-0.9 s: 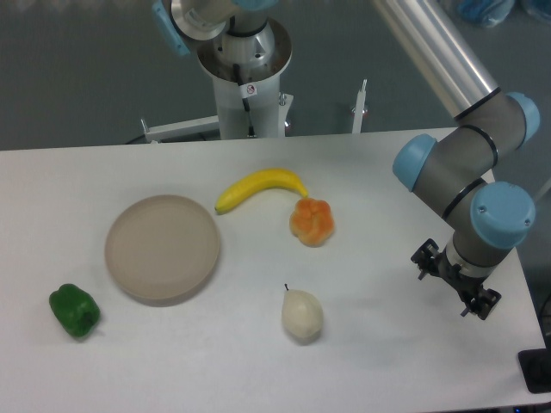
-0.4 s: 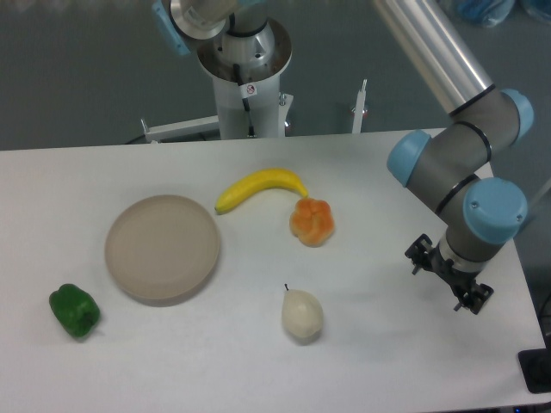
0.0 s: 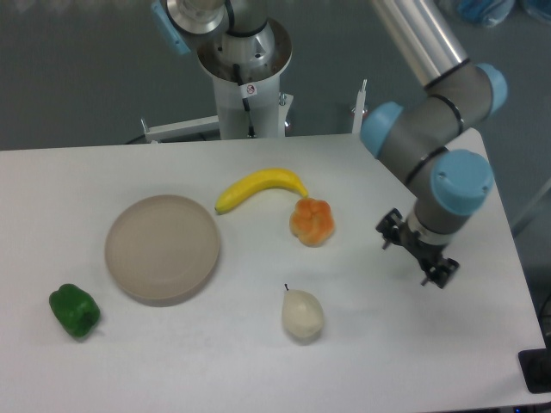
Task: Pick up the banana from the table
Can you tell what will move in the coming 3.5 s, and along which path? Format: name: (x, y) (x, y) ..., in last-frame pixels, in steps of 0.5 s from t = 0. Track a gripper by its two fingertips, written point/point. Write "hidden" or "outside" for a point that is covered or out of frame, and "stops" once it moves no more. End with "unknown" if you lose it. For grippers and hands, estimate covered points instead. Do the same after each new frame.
yellow banana: (261, 184) (261, 184) (261, 184) (261, 184) (261, 184) (262, 189) (269, 189) (307, 194)
gripper: (427, 279)/(391, 247) (342, 239)/(314, 204) (296, 193)/(279, 157) (274, 197)/(259, 162) (268, 196)/(254, 162) (263, 192)/(255, 175) (262, 188)/(262, 188) (294, 187)/(294, 187)

